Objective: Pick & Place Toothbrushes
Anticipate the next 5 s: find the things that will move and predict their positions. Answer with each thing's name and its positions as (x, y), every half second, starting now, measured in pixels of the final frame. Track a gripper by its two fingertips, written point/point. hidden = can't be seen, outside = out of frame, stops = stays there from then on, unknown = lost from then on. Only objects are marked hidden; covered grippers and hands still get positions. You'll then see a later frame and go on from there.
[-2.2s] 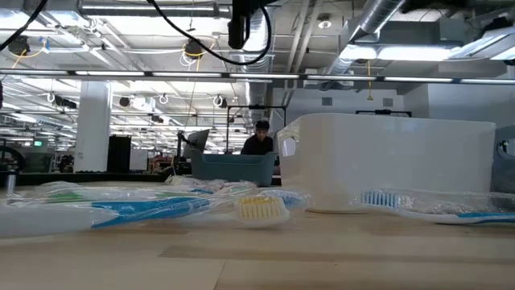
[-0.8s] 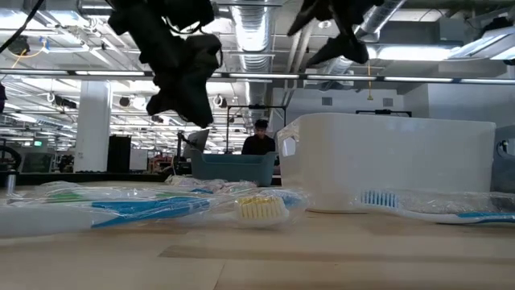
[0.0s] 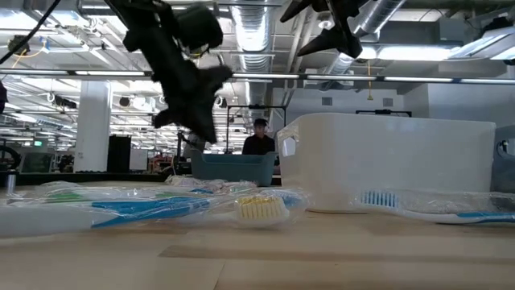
pale toothbrush in clear wrapper: (211, 184) (211, 184) (211, 184) (211, 184) (211, 184) (211, 184) (211, 184) (211, 184) (210, 185) (204, 186) (195, 181)
robot's left gripper: (215, 144)/(217, 143) (180, 172)/(181, 171) (178, 180)/(180, 180) (228, 178)/(230, 177) (243, 157)/(244, 156) (235, 177)/(241, 176) (210, 186)/(213, 185) (214, 159)/(214, 159) (214, 181)/(202, 185) (205, 200)/(192, 204) (197, 193)/(196, 193)
robot's right gripper: (282, 24)/(298, 54) (281, 24)/(297, 53) (281, 23)/(296, 53) (281, 20)/(296, 51) (281, 20)/(296, 51) (280, 19)/(295, 50) (280, 18)/(295, 49) stops

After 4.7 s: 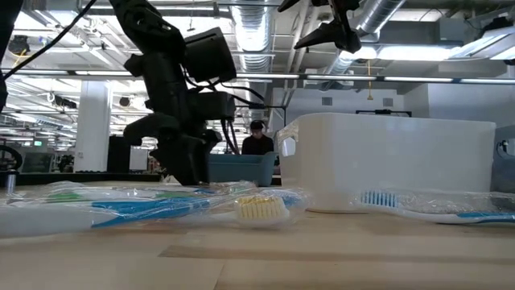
pale toothbrush in clear wrapper: (201, 187) (192, 176) (211, 109) (222, 122) (230, 134) (231, 146) (232, 157) stops
robot's left gripper: (201, 200)/(193, 203) (194, 180)/(194, 180) (220, 110)/(220, 110) (231, 119)/(230, 119) (238, 139)/(238, 139) (238, 156)/(237, 156) (237, 158)/(237, 158) (237, 157)/(236, 159) (238, 156)/(237, 159) (238, 154)/(237, 159) (240, 141)/(240, 142)

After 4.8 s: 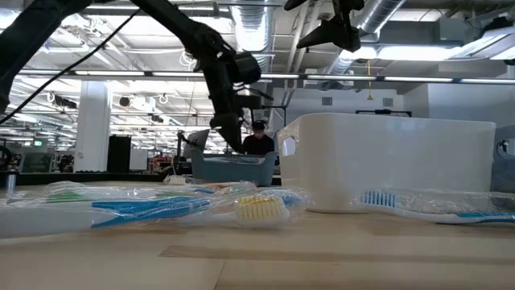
robot's left gripper: (239, 149)/(239, 151) (218, 149)/(218, 149) (207, 163)/(207, 163) (209, 164)/(209, 164) (232, 158)/(232, 158) (254, 153)/(254, 153) (252, 162)/(252, 162) (255, 160)/(255, 160) (252, 168)/(252, 168) (247, 155)/(247, 155) (249, 106)/(249, 106)

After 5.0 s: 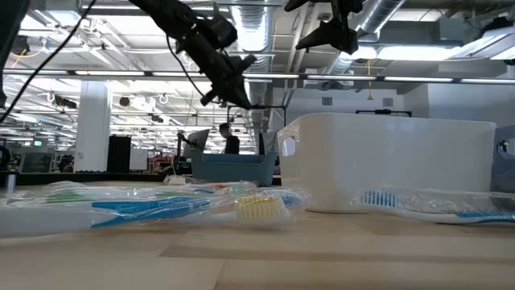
robot's left gripper: (250, 108)/(250, 108) (238, 91)/(238, 91) (227, 49)/(227, 49) (231, 28)/(231, 28) outside outside outside stops
robot's right gripper: (287, 14)/(297, 47) (286, 11)/(299, 46) outside/(307, 26) outside outside outside (434, 143)/(496, 175) (464, 167)/(491, 175) (464, 169)/(465, 169) (457, 164)/(457, 164) (428, 173)/(428, 173)

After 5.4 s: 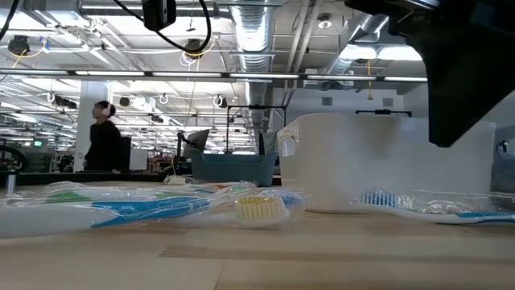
blue and white toothbrush in clear wrapper: (447, 208) (447, 208) (447, 208) (447, 208) (449, 209) (449, 211) (449, 211) (451, 212) (454, 217) (457, 222) (460, 224)
robot's right gripper: (428, 156)/(428, 156) (437, 179)/(437, 179) (438, 183)/(438, 183) (445, 195)/(445, 195) (446, 200)/(446, 200) (474, 201)/(474, 201) (442, 195)/(442, 195) (447, 208)/(447, 208) (482, 226)/(482, 226) (488, 157)/(488, 157) outside

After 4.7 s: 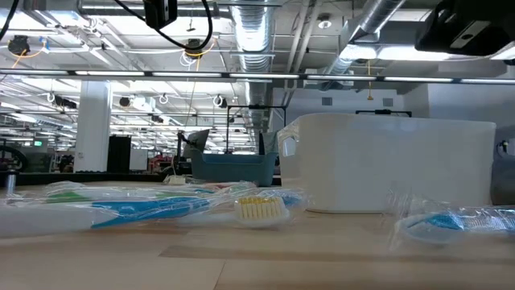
blue and white toothbrush in clear wrapper: (457, 222) (463, 225) (470, 227) (474, 228) (474, 227) (468, 205) (459, 129) (450, 53) (377, 48) (346, 78) (352, 121)
robot's right gripper: outside (513, 164)/(454, 162) outside/(483, 228) outside/(498, 237) outside/(499, 238) outside/(508, 274) outside outside (328, 33)/(328, 33) (304, 85)/(304, 85) (335, 114)/(335, 114)

